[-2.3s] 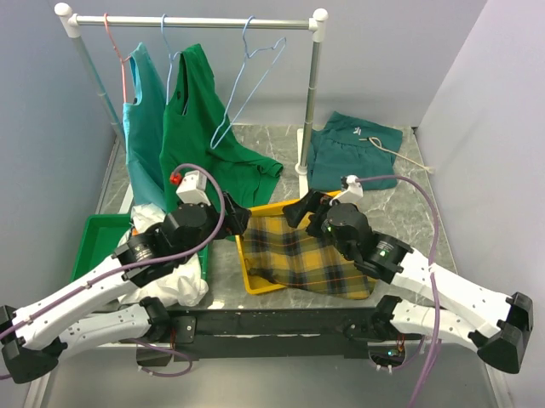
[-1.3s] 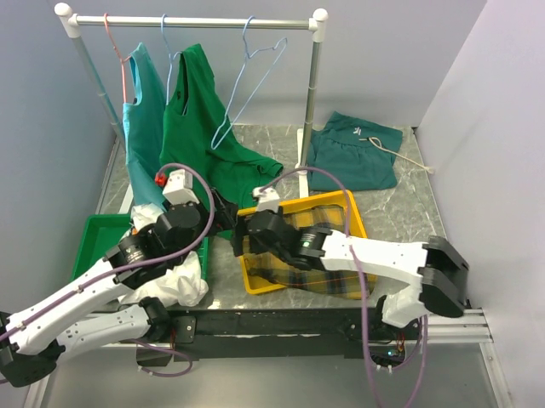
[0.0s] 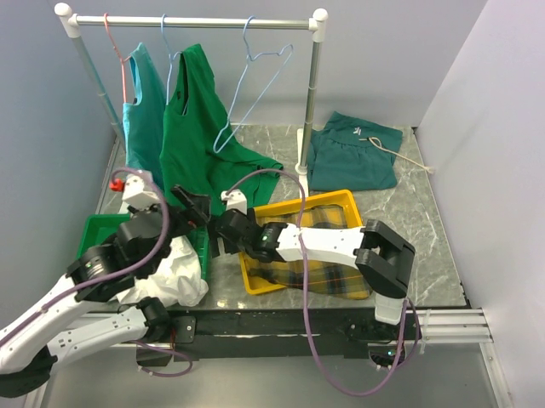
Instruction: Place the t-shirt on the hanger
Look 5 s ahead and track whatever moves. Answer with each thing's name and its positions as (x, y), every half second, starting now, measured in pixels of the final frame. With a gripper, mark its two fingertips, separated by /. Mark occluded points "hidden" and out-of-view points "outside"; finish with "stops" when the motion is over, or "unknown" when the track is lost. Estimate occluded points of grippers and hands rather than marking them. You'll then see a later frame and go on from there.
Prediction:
yellow plastic tray: (302, 242) (293, 244) (292, 245) (295, 246) (309, 251) (337, 253) (359, 254) (377, 254) (387, 253) stops
yellow plaid cloth: (307, 252) (299, 253) (298, 253) (301, 256) (318, 264) (342, 267) (358, 265) (371, 262) (378, 261) stops
green t-shirt: (209, 153) (209, 153) (209, 153) (209, 153) (209, 154) (215, 159) (222, 161) (230, 161) (238, 160) (243, 161) (245, 162)
robot's left gripper: (181, 206)/(208, 196) (178, 206)/(205, 196) (177, 205)/(204, 195) (175, 204)/(202, 193) (177, 204)/(205, 193) (178, 204)/(206, 193) (196, 218)/(224, 209) (202, 229)/(229, 219) (207, 222)/(232, 212) (239, 238)/(264, 232) (258, 222)/(271, 216)
robot's right gripper: (211, 246)/(238, 237) (205, 249)/(233, 239) (187, 258)/(216, 245) (189, 242)/(218, 234) (209, 239)/(236, 235) (238, 240)/(265, 238) (260, 240)/(286, 241) (286, 233)/(310, 239) (299, 228)/(322, 237) stops

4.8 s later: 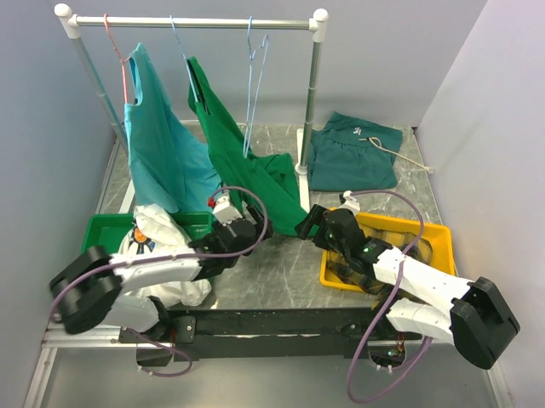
white t-shirt with flower print: (165, 262) (165, 262) (165, 262) (165, 262) (165, 262) (165, 262) (165, 262) (159, 261) (149, 254) (156, 244) (171, 237)
yellow plastic tray: (388, 253) (389, 253) (392, 254) (402, 256) stops
yellow plaid cloth: (379, 261) (379, 261) (384, 261) (393, 260) (393, 260) (393, 260) (393, 260) (393, 260) (393, 260) (394, 260) (397, 263)
green t-shirt: (244, 161) (242, 162) (220, 156) (208, 154) (208, 158) (209, 162) (209, 163) (208, 163) (206, 163) (208, 161) (216, 157)
robot's left gripper: (247, 231)/(270, 221) (259, 206)/(259, 206) (214, 176)/(214, 176) (196, 174)/(212, 162) (179, 209)/(199, 197) (167, 247)/(182, 231) (174, 248)/(179, 242) (139, 212)/(139, 212) (110, 169)/(110, 169) (139, 140)/(139, 140) (145, 126)/(145, 126)
robot's right gripper: (297, 228)/(320, 237) (297, 227)/(320, 236) (301, 226)/(324, 236) (312, 223)/(336, 233) (303, 225)/(328, 232) (296, 231)/(321, 236) (290, 232)/(315, 236) (283, 227)/(308, 230) (264, 230)/(289, 228) (202, 260)/(226, 242) (181, 244)/(195, 234)

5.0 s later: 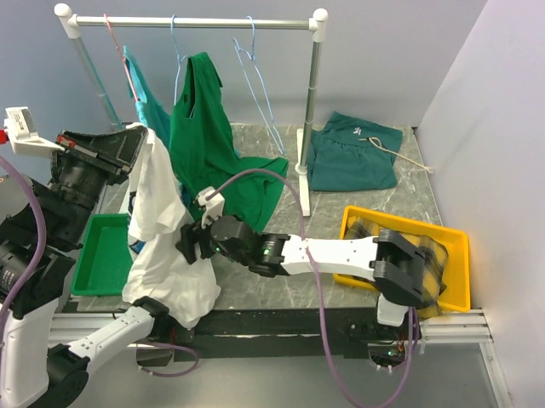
white t-shirt with flower print: (168, 238) (201, 219) (223, 217) (242, 245) (246, 248) (249, 248) (249, 247) (252, 249) (254, 251) (255, 232) (255, 180)
green t-shirt: (215, 157) (215, 155) (209, 153) (201, 148) (201, 150) (201, 150) (201, 150) (201, 150) (201, 150) (201, 151) (202, 154)
robot's left gripper: (145, 125)/(145, 125) (151, 112)/(151, 112) (222, 160)/(222, 160) (276, 239)/(290, 238) (227, 214)/(245, 210) (208, 217)/(227, 213) (222, 220)/(222, 220) (231, 244)/(231, 244) (233, 252)/(233, 252) (229, 218)/(229, 218) (205, 115)/(205, 115)
robot's right gripper: (176, 245)/(197, 230) (230, 198)/(230, 198) (259, 230)/(279, 224) (287, 237)/(311, 236) (286, 228)/(311, 231) (275, 229)/(292, 231) (289, 221)/(289, 221) (282, 229)/(304, 232) (280, 237)/(301, 241) (292, 181)/(292, 181) (320, 84)/(320, 84)

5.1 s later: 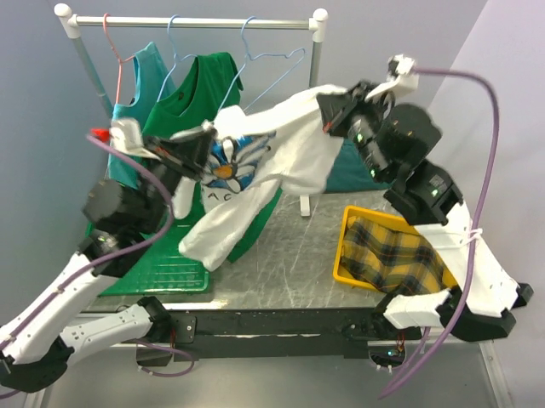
white t-shirt with flower print: (255, 167) (258, 225) (258, 243) (258, 244) (257, 245) (257, 245) (257, 245) (257, 245) (257, 245) (256, 239) (252, 231)
light blue wire hanger: (251, 83) (252, 83) (251, 84) (250, 84) (246, 81) (240, 71) (240, 85) (244, 151) (232, 181) (223, 172) (224, 164)
robot's left gripper: (214, 127)/(214, 127) (235, 246)/(237, 246) (230, 219)/(240, 218) (217, 92)/(237, 93) (226, 100)/(239, 102) (232, 95)/(232, 95) (229, 111)/(229, 111) (223, 175)/(223, 175) (210, 206)/(210, 206) (198, 194)/(198, 194) (205, 191)/(205, 191)
robot's right gripper: (321, 94)/(321, 94) (309, 242)/(309, 242) (295, 267)/(306, 267) (293, 252)/(315, 252) (293, 249)/(317, 247) (293, 246)/(317, 244) (291, 238)/(317, 235) (293, 233)/(310, 233) (299, 244)/(313, 244) (294, 186)/(294, 186) (310, 229)/(312, 230)

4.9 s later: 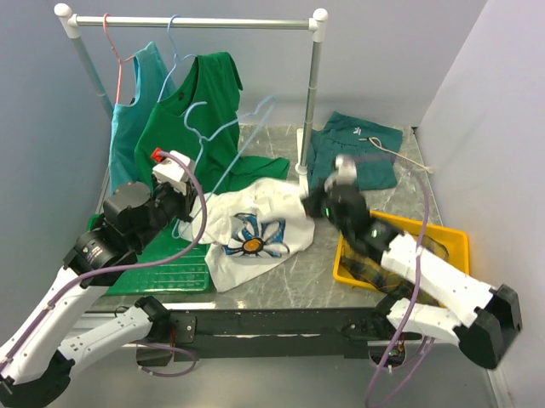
white t-shirt with flower print: (251, 229) (253, 235) (253, 235) (253, 234) (254, 234) (253, 226) (260, 212) (259, 218) (256, 228) (255, 232) (255, 233)
light blue wire hanger: (221, 159) (236, 185) (247, 202) (259, 218) (269, 220) (264, 196) (258, 187) (258, 191) (277, 204) (292, 203) (302, 206)
robot's left gripper: (201, 185)/(201, 185) (209, 209)/(209, 209) (208, 222)/(208, 222) (215, 232)/(215, 232) (219, 237)/(219, 237) (229, 222)/(229, 222) (237, 206)/(237, 206) (238, 204)/(238, 204) (261, 215)/(261, 215) (275, 216)/(275, 216) (286, 220)/(286, 220)
robot's right gripper: (302, 198)/(302, 198) (310, 236)/(324, 239) (305, 233)/(317, 235) (311, 234)/(311, 234) (312, 206)/(312, 206) (280, 166)/(280, 166) (277, 166)/(277, 166) (277, 190)/(278, 190) (285, 184)/(288, 184) (294, 198)/(314, 193) (293, 187)/(311, 184)

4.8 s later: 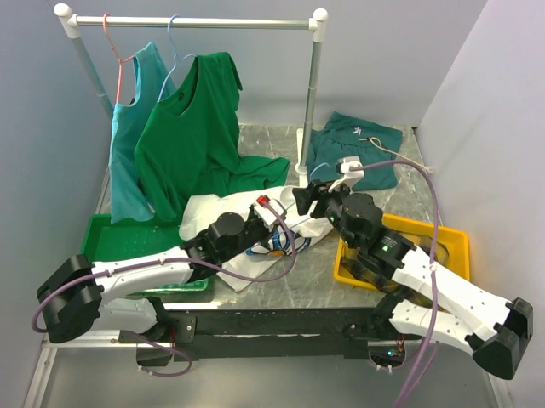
white t-shirt with flower print: (255, 233) (255, 233) (255, 234) (256, 234) (256, 234) (256, 233) (258, 230) (258, 228) (258, 226) (252, 221) (252, 211)
light blue wire hanger: (302, 206) (302, 207) (301, 212) (300, 214) (298, 217) (299, 212) (295, 194) (291, 183) (290, 178) (289, 169) (290, 156)
robot's left gripper: (285, 217)/(285, 217) (286, 218)/(289, 221) (265, 192)/(281, 198) (265, 190)/(279, 192) (268, 192)/(283, 194) (276, 193)/(276, 193) (256, 187)/(256, 187) (245, 192)/(245, 192) (234, 197)/(234, 197) (235, 180)/(235, 180) (243, 146)/(243, 146)
robot's right gripper: (294, 188)/(314, 185) (307, 181)/(307, 181) (311, 183)/(312, 183) (314, 185)/(315, 185) (316, 185)/(317, 185) (321, 183)/(321, 183) (326, 160)/(327, 161) (330, 148)/(330, 148) (335, 142)/(335, 142) (327, 141)/(328, 141) (307, 115)/(307, 116)

